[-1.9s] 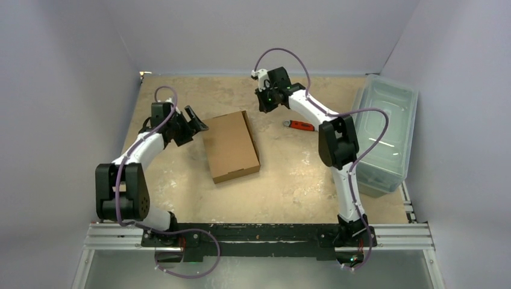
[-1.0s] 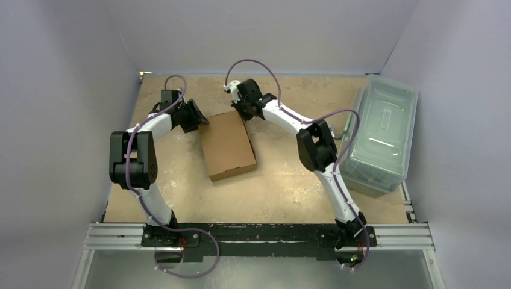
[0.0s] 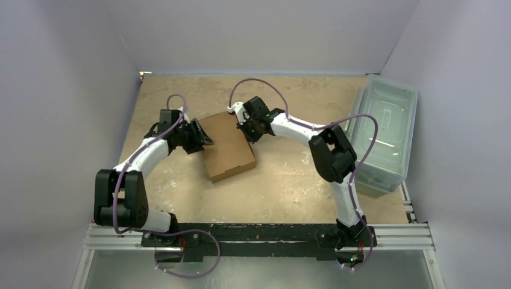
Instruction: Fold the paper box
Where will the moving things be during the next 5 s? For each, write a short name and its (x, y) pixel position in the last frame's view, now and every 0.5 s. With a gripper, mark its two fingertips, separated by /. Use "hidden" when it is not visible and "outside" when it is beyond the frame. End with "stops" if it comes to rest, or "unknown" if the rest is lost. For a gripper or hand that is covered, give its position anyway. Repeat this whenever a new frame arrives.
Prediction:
brown cardboard box: (226, 146) (224, 146) (222, 146) (222, 145) (223, 144) (221, 144) (220, 144) (221, 144) (224, 140) (233, 129) (240, 118)
robot's left gripper: (205, 148)/(213, 143) (197, 142)/(213, 134) (187, 154)/(204, 143) (198, 153)/(209, 144) (196, 150)/(210, 140) (192, 150)/(207, 139) (198, 158)/(209, 148) (201, 157)/(209, 150) (208, 157)/(214, 150) (219, 146)/(225, 140) (223, 137)/(229, 131)
robot's right gripper: (248, 140)/(248, 140) (261, 125)/(261, 124) (250, 111)/(251, 110) (243, 126)/(243, 126) (247, 123)/(248, 122) (241, 127)/(253, 115) (237, 139)/(250, 133) (232, 143)/(242, 138) (239, 135)/(243, 133) (247, 122)/(251, 119) (236, 111)/(240, 108)

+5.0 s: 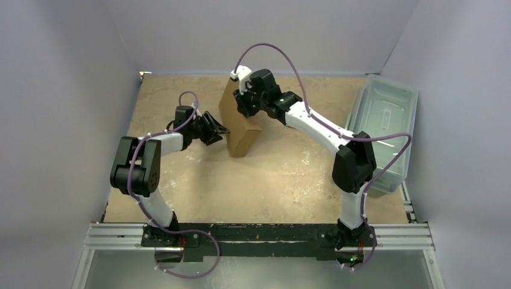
brown cardboard box: (240, 118) (240, 120) (240, 121) (240, 121) (240, 121) (239, 125) (238, 130) (236, 136) stops
robot's left gripper: (223, 137)/(229, 131) (213, 141)/(219, 134) (201, 132)/(211, 122) (223, 112)/(234, 106) (229, 119)/(239, 112) (222, 117)/(225, 115) (205, 137)/(208, 134) (190, 135)/(203, 126) (169, 93)/(187, 82) (178, 92)/(195, 81) (179, 92)/(196, 81)
robot's right gripper: (237, 111)/(241, 107) (214, 141)/(217, 136) (222, 120)/(223, 112) (249, 116)/(253, 112) (252, 116)/(256, 111) (254, 118)/(258, 114) (255, 118)/(260, 113) (262, 117)/(270, 107) (326, 75)/(348, 65) (336, 77)/(358, 69) (337, 79)/(359, 71)

